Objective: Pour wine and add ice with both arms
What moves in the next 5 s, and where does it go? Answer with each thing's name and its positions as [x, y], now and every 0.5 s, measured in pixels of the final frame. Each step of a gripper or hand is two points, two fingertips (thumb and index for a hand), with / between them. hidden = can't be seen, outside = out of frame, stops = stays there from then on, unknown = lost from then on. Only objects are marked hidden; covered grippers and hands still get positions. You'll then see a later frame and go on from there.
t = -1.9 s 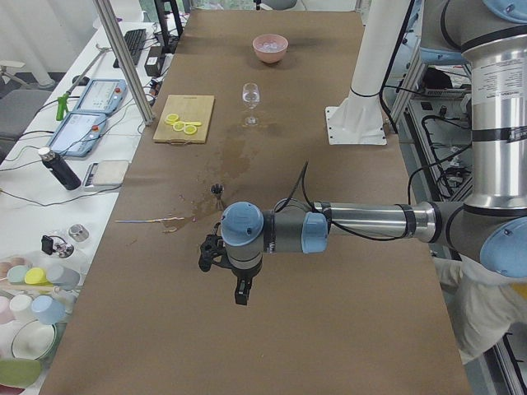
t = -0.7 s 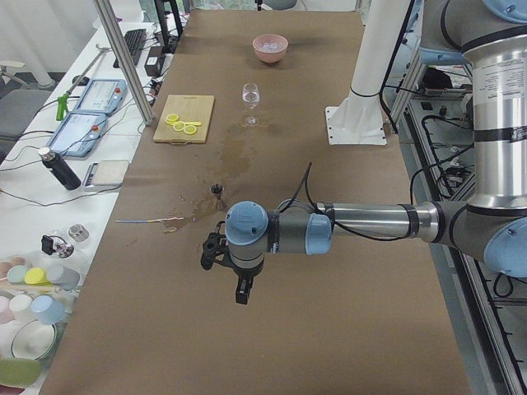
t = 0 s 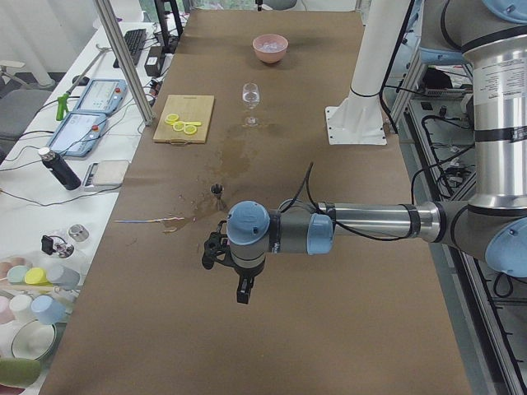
robot's left gripper: [245, 296]/[253, 266] [245, 296]/[253, 265] [246, 296]/[253, 265] [244, 294]/[252, 264] [238, 289]/[248, 259] [229, 260]/[241, 232] [197, 241]/[215, 217] [189, 235]/[207, 216] [198, 224]/[215, 206] [205, 214]/[222, 198] [214, 210]/[229, 194]

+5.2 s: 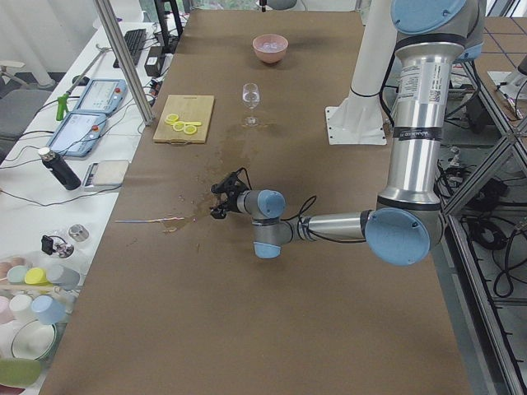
hand on the right: outside outside [520, 280]/[520, 275] [499, 308]/[496, 303] outside outside outside [499, 359]/[497, 351] [498, 328]/[496, 321] [496, 275]/[494, 269] [495, 227]/[492, 222]
robot's left gripper: [212, 209]/[227, 193] [213, 205]/[227, 190] [211, 206]/[225, 191] [211, 205]/[224, 191] [215, 204]/[226, 192] [216, 203]/[224, 194] [214, 204]/[223, 194] [214, 203]/[222, 193] [212, 203]/[220, 193] [211, 203]/[219, 192] [209, 200]/[215, 192]

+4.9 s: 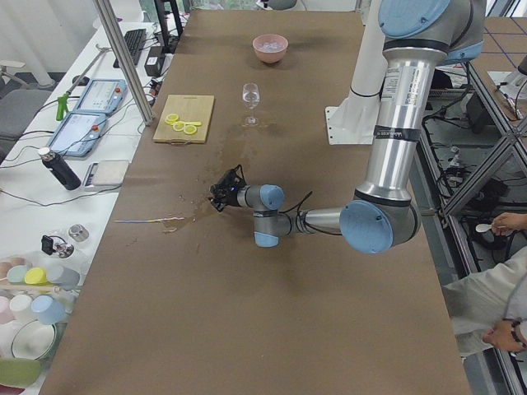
steel jigger: [217, 197] [214, 188] [211, 179] [208, 168] [208, 144] [209, 121] [226, 113] [244, 105] [247, 99] [249, 93] [249, 90]
hand on the left: [486, 332]/[483, 339] [465, 273]/[462, 280] [443, 215]/[442, 221] [424, 157]/[423, 163] outside outside outside outside outside outside outside
robot's left gripper: [209, 200]/[216, 192] [209, 197]/[212, 193] [209, 190]/[212, 187] [206, 170]/[209, 166] [206, 143]/[209, 139] [206, 124]/[209, 121] [225, 116]/[229, 113] [240, 108]/[243, 105] [240, 103]/[243, 101] [242, 96]/[245, 95] [241, 93]/[244, 92]

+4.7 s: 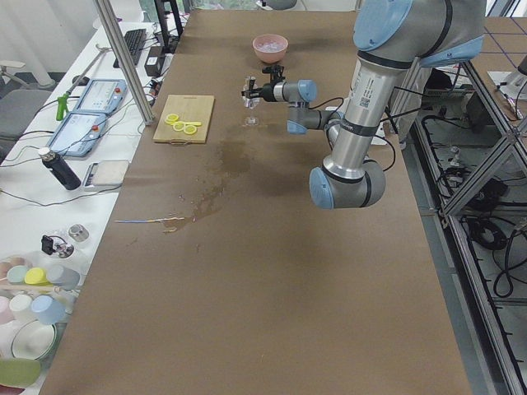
steel jigger: [249, 91] [248, 89] [247, 88] [244, 87] [241, 87] [240, 89] stops
robot's left gripper: [242, 94]/[245, 94] [241, 92]/[244, 92] [239, 89]/[242, 89] [236, 87]/[239, 89] [234, 90]/[236, 92] [232, 92]/[235, 94] stops

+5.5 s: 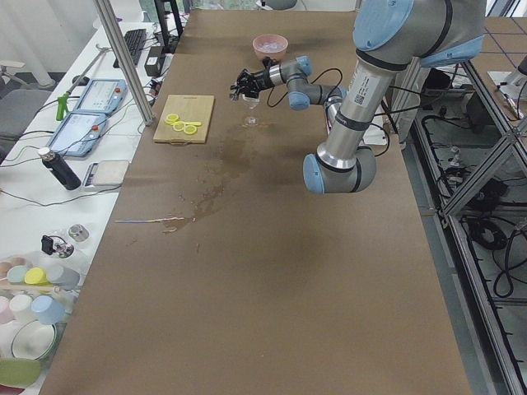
steel jigger: [237, 88] [237, 87] [238, 85] [238, 84] [221, 118] [205, 153] [199, 191] [193, 207] [188, 216] [183, 219] [184, 222]
robot's left gripper: [230, 89]/[233, 93] [230, 88]/[233, 92] [232, 80]/[234, 83] [229, 86]/[232, 87] [219, 116]/[221, 114] [198, 158]/[200, 155] [195, 198]/[196, 193] [191, 219]/[192, 214] [182, 224]/[183, 219] [179, 229]/[180, 224] [179, 229]/[180, 225]
robot's right gripper: [263, 7]/[260, 2] [263, 7]/[260, 2] [263, 7]/[260, 1] [261, 8]/[258, 2] [258, 9]/[255, 3] [256, 11]/[253, 5] [255, 12]/[250, 6] [253, 15]/[248, 9] stops

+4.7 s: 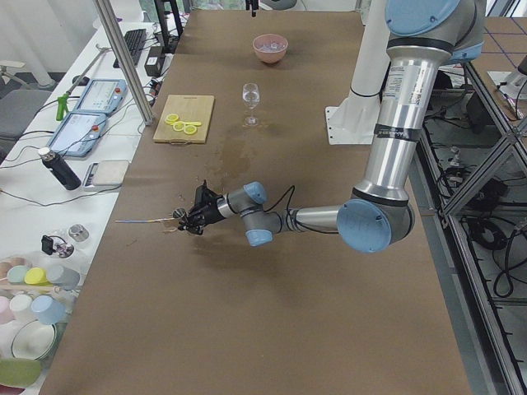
robot's left gripper: [179, 229]/[180, 224] [180, 229]/[180, 225] [180, 232]/[182, 222] [183, 230]/[185, 217] [193, 239]/[197, 219] [211, 248]/[216, 225] [225, 252]/[228, 225] [236, 254]/[237, 227] [235, 263]/[241, 237] [236, 262]/[244, 237] [235, 260]/[244, 234]
robot's right gripper: [254, 18]/[248, 12] [255, 17]/[249, 11] [256, 16]/[251, 10] [257, 16]/[252, 10] [257, 16]/[251, 9] [256, 17]/[251, 10] [261, 28]/[257, 21] [272, 37]/[268, 30] [277, 41]/[272, 34] [278, 45]/[273, 38] [277, 49]/[272, 42]

